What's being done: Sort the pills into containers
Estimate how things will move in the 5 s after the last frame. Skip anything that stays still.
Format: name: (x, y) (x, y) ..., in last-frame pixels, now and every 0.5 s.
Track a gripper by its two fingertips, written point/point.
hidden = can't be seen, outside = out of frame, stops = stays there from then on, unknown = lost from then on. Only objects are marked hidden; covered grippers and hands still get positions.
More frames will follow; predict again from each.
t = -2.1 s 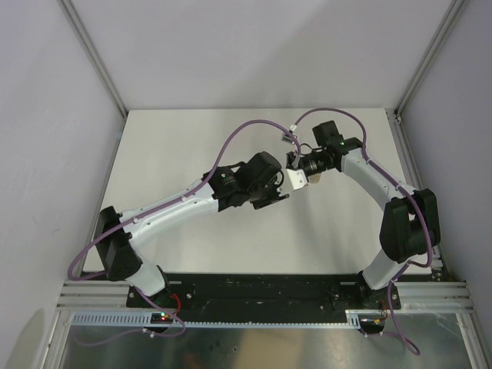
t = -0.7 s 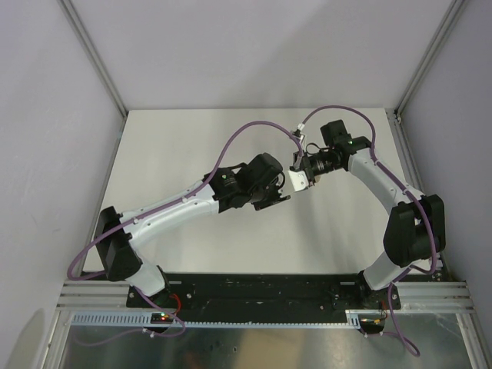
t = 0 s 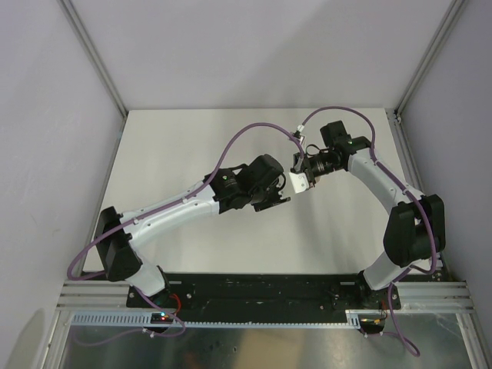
robot's left gripper: (265, 188)/(269, 200) (265, 188)/(269, 200) (265, 189)/(269, 201) (264, 183)/(272, 207) (258, 173)/(269, 201) (255, 176)/(262, 201) (268, 183)/(271, 200) (272, 190)/(274, 198) (272, 192)/(274, 198) (274, 188)/(278, 201) (276, 193)/(278, 199)
robot's right gripper: (280, 194)/(281, 194) (279, 196)/(281, 193) (280, 196)/(281, 195) (281, 194)/(281, 193) (285, 190)/(286, 188) (288, 188)/(289, 186) (286, 192)/(286, 189) stops

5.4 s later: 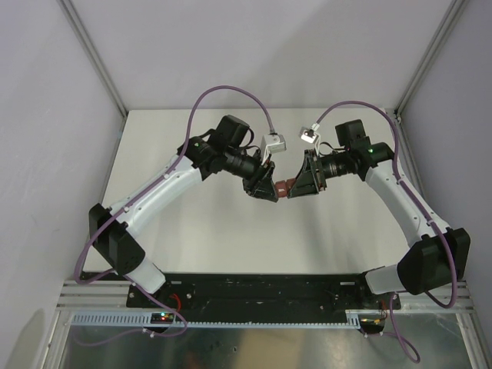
red three-compartment pill box: (281, 188) (281, 189) (281, 190) (281, 190) (281, 190) (281, 191) (281, 191) (281, 191) (281, 190) (275, 183) (265, 175)
robot's left gripper: (276, 194)/(278, 200) (277, 194)/(278, 201) (276, 192)/(280, 203) (280, 189)/(284, 201) (284, 197)/(286, 202) (285, 198)/(286, 203) (284, 196)/(287, 204) (276, 185)/(282, 202) (263, 175)/(270, 198) (243, 168)/(254, 192) (239, 169)/(251, 192)
robot's right gripper: (287, 194)/(287, 192) (287, 195)/(287, 192) (286, 196)/(286, 193) (286, 196)/(286, 193) (286, 196)/(286, 193) (286, 196)/(286, 193) (287, 198)/(287, 194) (287, 199)/(287, 196) (287, 196)/(288, 193) (281, 186)/(283, 185) (268, 178)/(271, 179)

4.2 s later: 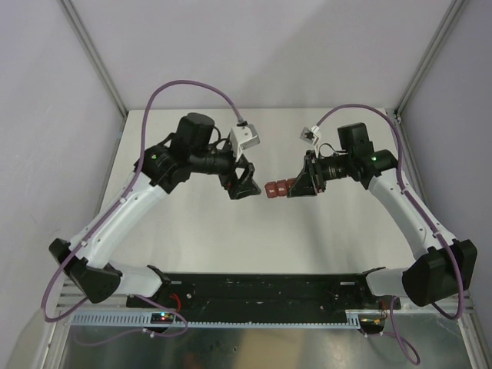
red three-compartment pill box: (281, 188) (270, 179) (260, 176) (255, 179) (254, 184) (253, 188) (255, 188) (260, 187) (262, 187) (263, 187) (266, 187)
robot's left gripper: (251, 168)/(261, 191) (240, 169)/(252, 192) (239, 169)/(251, 192) (240, 170)/(252, 193) (239, 173)/(251, 196) (238, 173)/(250, 197) (237, 174)/(249, 198) stops
robot's right gripper: (287, 194)/(288, 191) (275, 182)/(277, 181) (263, 178)/(266, 179) (256, 184)/(260, 185) (255, 188)/(258, 189) (257, 192)/(260, 193) (258, 191)/(261, 193) (260, 190)/(266, 193) (262, 190)/(269, 193) (264, 190)/(273, 193) (269, 188)/(279, 191)

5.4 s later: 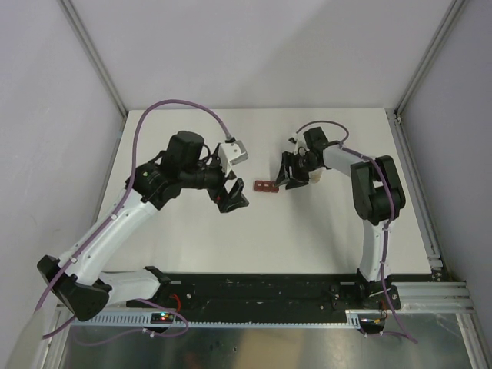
robot's left gripper: (236, 178)/(248, 202) (234, 179)/(246, 204) (231, 180)/(243, 205) (225, 177)/(239, 203) (210, 169)/(229, 192) (185, 161)/(210, 177) (167, 155)/(195, 164) (158, 160)/(188, 167) (162, 173)/(190, 180) (161, 177)/(189, 183) (151, 176)/(181, 180)
robot's right gripper: (276, 185)/(286, 187) (288, 180)/(300, 181) (291, 180)/(302, 181) (289, 180)/(301, 180) (298, 161)/(313, 156) (313, 167)/(337, 159) (335, 173)/(363, 165) (345, 191)/(374, 185) (342, 197)/(370, 190) (348, 197)/(377, 192) (352, 198)/(381, 194)

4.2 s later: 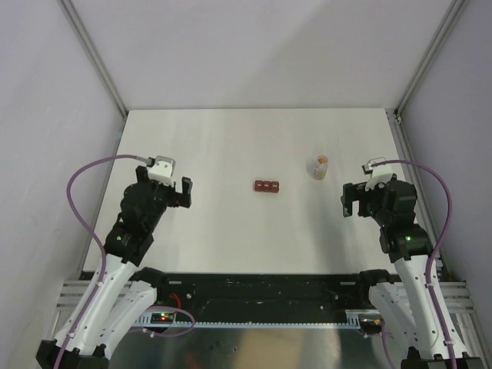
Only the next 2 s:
robot's left gripper: (162, 175)/(190, 182) (156, 177)/(184, 182) (150, 177)/(180, 181) stops
robot's right gripper: (343, 197)/(371, 191) (353, 196)/(382, 192) stops

